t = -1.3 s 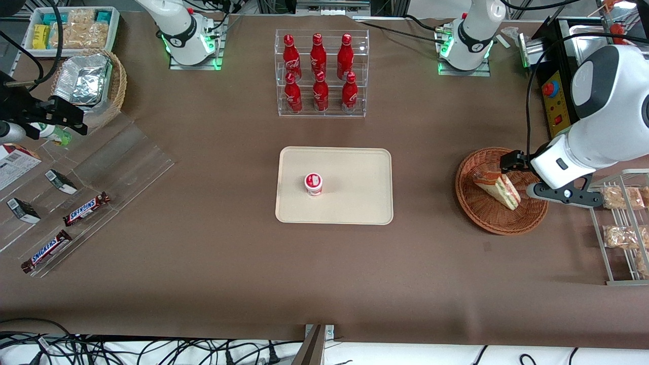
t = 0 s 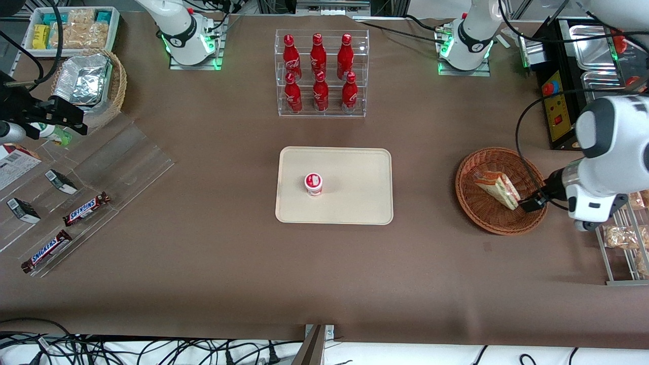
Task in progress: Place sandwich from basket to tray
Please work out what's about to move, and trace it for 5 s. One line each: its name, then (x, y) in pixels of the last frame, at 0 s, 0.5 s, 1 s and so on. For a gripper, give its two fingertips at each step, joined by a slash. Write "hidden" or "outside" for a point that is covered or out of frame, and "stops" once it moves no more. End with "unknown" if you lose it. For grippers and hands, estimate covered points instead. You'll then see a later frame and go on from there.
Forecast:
wrapped triangular sandwich: (498, 189) (498, 189) (498, 189) (498, 189) (498, 189) (496, 187) (488, 182) (464, 180) (414, 181) (376, 183) (365, 188)
gripper: (522, 204)/(545, 184) (503, 202)/(519, 180) (496, 193)/(510, 170) (492, 192)/(505, 169) (494, 191)/(504, 172) (495, 189)/(500, 179) (498, 181)/(508, 172) (461, 168)/(474, 161) (403, 163)/(416, 160) (365, 171)/(378, 169) (358, 175)/(370, 174)

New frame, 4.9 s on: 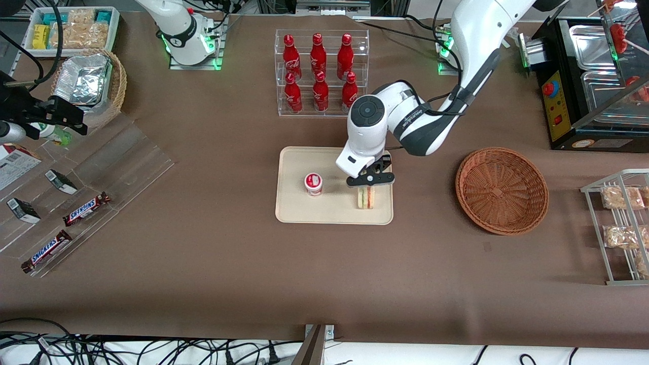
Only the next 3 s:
gripper: (359, 175)/(372, 174) (355, 178)/(367, 176) (355, 179)/(368, 177) (349, 181)/(376, 177) (376, 188)/(406, 181) (424, 193)/(459, 187) (497, 191)/(534, 194)

